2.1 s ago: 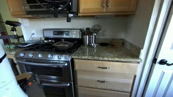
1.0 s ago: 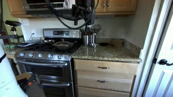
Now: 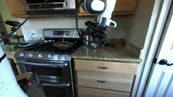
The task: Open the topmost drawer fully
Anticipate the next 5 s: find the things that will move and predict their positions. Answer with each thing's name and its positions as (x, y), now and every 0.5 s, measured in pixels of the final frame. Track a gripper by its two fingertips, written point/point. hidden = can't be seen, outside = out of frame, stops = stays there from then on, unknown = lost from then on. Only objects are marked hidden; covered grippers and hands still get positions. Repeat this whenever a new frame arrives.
gripper: (101, 48)/(94, 43) (102, 49)/(95, 44) (101, 54)/(95, 48) (106, 61)/(101, 55) (106, 62)/(101, 56) (105, 65)/(100, 59) (107, 69)/(103, 63) (108, 71)/(104, 65) (108, 72)/(105, 66) (108, 75)/(105, 68) (108, 74)/(105, 68)

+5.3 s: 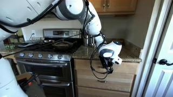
wooden drawer with metal handle: (105, 67) (105, 67) (106, 69) (107, 71) stops
gripper: (108, 74)/(105, 68) (107, 71)/(106, 68) (107, 71)/(106, 70) (108, 79)/(107, 78) (104, 73)/(101, 70) (102, 60)/(96, 53) (102, 60)/(98, 53) (105, 66)/(101, 60) (106, 70)/(103, 64) (108, 72)/(105, 66) (108, 74)/(105, 68)

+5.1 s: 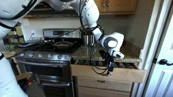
wooden drawer with metal handle: (107, 71) (107, 72) (108, 75) (109, 78) (109, 78) (109, 78) (109, 78) (109, 78) (109, 78) (109, 78) (109, 81)
gripper: (108, 74)/(105, 68) (108, 76)/(105, 70) (108, 81)/(105, 74) (106, 82)/(102, 75) (105, 79)/(100, 73) (105, 80)/(100, 73) (107, 81)/(103, 74) (107, 82)/(103, 74) (107, 85)/(103, 77) (107, 86)/(103, 77) (108, 91)/(104, 82)

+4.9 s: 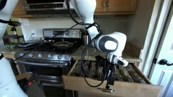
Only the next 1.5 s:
wooden drawer with metal handle: (109, 79) (110, 83) (111, 87) (111, 87)
gripper: (107, 88)/(104, 80) outside/(104, 92) outside outside/(101, 93)

